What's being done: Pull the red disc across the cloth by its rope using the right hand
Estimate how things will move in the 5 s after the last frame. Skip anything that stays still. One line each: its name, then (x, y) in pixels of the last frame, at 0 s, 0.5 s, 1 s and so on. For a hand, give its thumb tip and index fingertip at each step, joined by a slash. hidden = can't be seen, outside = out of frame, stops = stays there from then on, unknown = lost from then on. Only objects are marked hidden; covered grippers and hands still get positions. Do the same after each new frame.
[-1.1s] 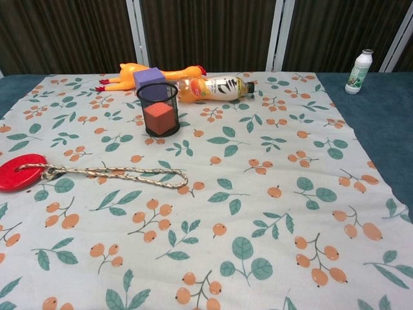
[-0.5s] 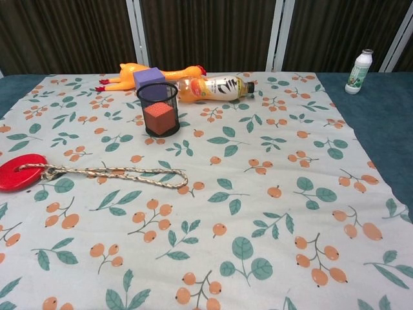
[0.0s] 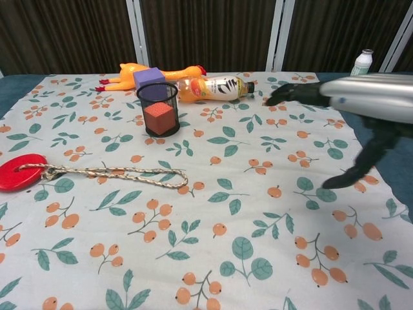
red disc: (19, 172) (19, 172) (19, 172) (19, 172) (19, 172) (24, 172) (37, 173) (48, 174) (67, 176) (176, 177) (259, 175)
braided rope loop: (106, 174) (106, 174) (106, 174) (106, 174) (106, 174) (112, 177) (126, 185) (137, 182) (159, 172) (274, 158) (354, 159)
five-fingered robot hand: (323, 186)/(266, 104) (215, 212)/(160, 142) (205, 216)/(159, 156) (205, 223)/(162, 167) (210, 230)/(167, 174) (214, 232)/(171, 176) (213, 226)/(170, 170) (206, 202)/(175, 160) (221, 165)/(209, 152) (348, 135)/(339, 128) outside

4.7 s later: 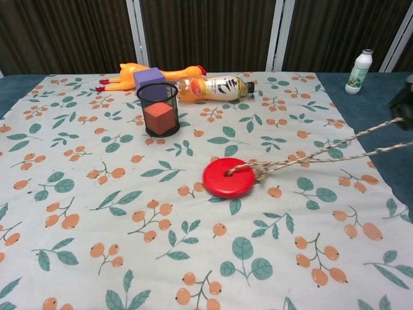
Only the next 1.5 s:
red disc: (229, 177) (279, 174) stops
braided rope loop: (329, 154) (370, 161) (334, 148) (308, 180)
five-fingered robot hand: (407, 127)/(398, 121) outside (347, 103)/(337, 110) (349, 131)/(325, 57)

